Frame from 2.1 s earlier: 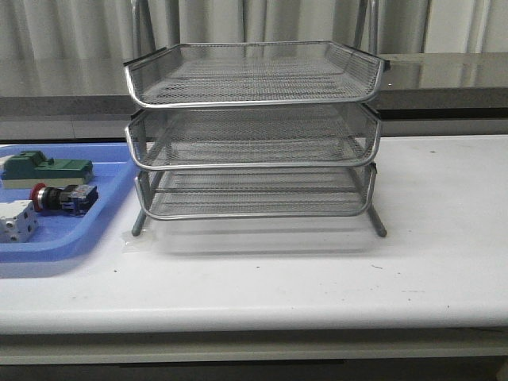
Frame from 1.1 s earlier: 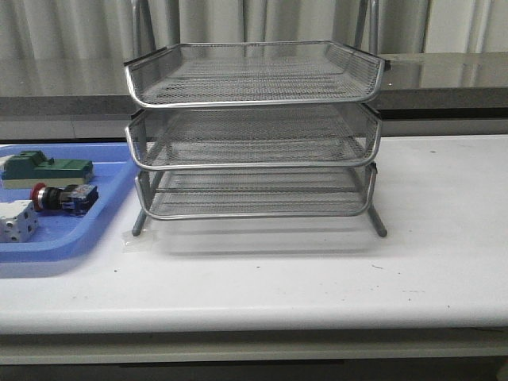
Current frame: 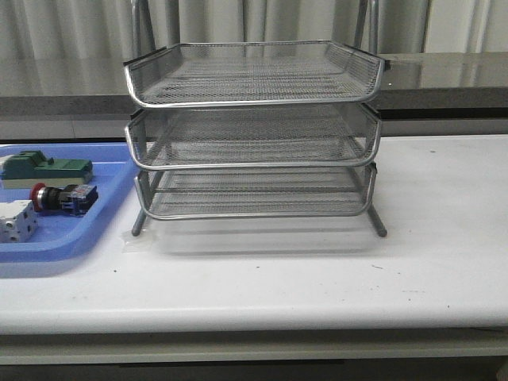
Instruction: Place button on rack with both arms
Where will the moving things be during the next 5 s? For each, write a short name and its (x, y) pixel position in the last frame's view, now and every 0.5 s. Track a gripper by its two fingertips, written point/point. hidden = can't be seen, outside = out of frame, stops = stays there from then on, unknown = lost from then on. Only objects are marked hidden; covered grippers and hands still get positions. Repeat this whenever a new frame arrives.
silver wire mesh rack tray: (253, 137) (253, 137) (253, 137) (253, 137) (253, 136) (252, 135) (252, 144) (252, 166) (252, 171) (252, 176) (252, 180)
robot's right gripper: outside outside (453, 110)/(501, 147) (378, 120)/(408, 157) (338, 132)/(362, 167) (345, 153)/(352, 161) (350, 172)/(357, 181) (387, 216)/(395, 226) (385, 223)/(407, 249) (418, 210)/(459, 246) outside

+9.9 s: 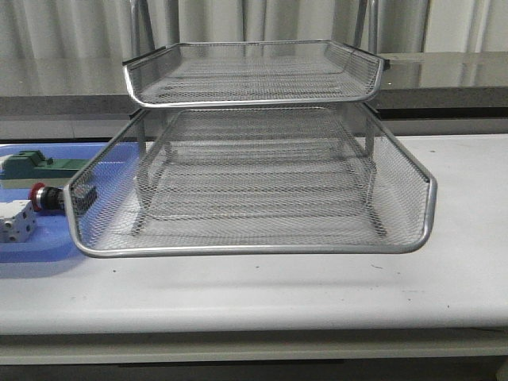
red-capped push button switch: (64, 198) (64, 198) (64, 198) (64, 198) (64, 198) (64, 198) (63, 196) (61, 132) hidden hidden (127, 29)
robot's left gripper: outside (14, 122)/(30, 144) (47, 165)/(54, 189) (54, 160)/(59, 187) (60, 191)/(63, 218) (62, 200)/(66, 227) (65, 206)/(67, 218) (63, 136)/(67, 145) (31, 19)/(36, 28) outside (113, 24)/(109, 33)

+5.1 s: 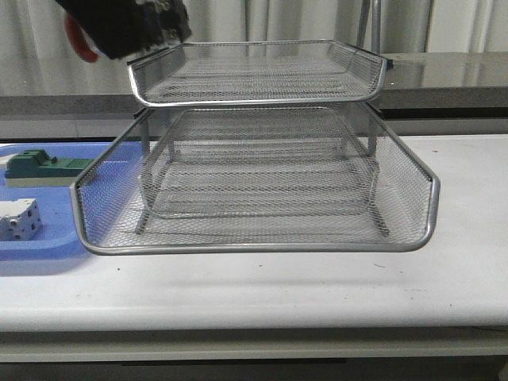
red-capped push button switch: (127, 29) (223, 133) (241, 148) (240, 155) (239, 162) (239, 167) stops
robot's left gripper: (142, 43)/(139, 52) (234, 143)/(235, 158) (250, 157)/(253, 173) (248, 157)/(252, 175) (247, 151)/(253, 178) (202, 31)/(217, 47) outside outside outside outside outside

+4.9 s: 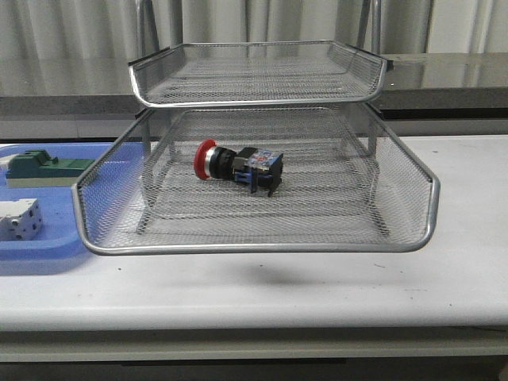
red-capped push button switch: (239, 167) (239, 167) (239, 167) (239, 167) (239, 167) (239, 167) (239, 167) (240, 164) (243, 146) (245, 127) (245, 125)
silver wire mesh rack tray: (256, 179) (256, 179) (256, 179) (256, 179) (256, 179) (256, 179) (256, 179) (256, 176) (256, 159) (257, 139) (257, 137)
robot's right gripper: outside outside outside outside (479, 170)/(479, 170) (343, 265)/(343, 265) (269, 331)/(269, 331) (251, 296)/(251, 296) (269, 244)/(269, 244) (261, 192)/(261, 192) (261, 197)/(261, 197)

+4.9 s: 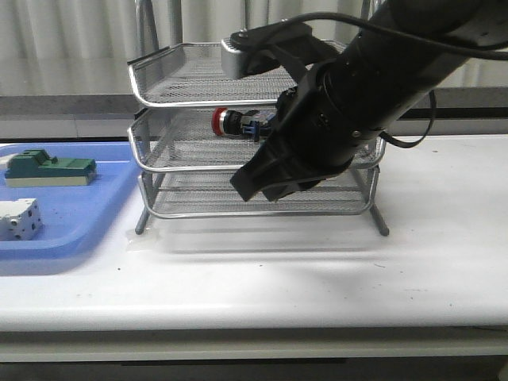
robot's right gripper: (263, 191)/(263, 191) (273, 163)/(273, 163) (428, 88)/(428, 88) outside outside outside outside outside outside stops

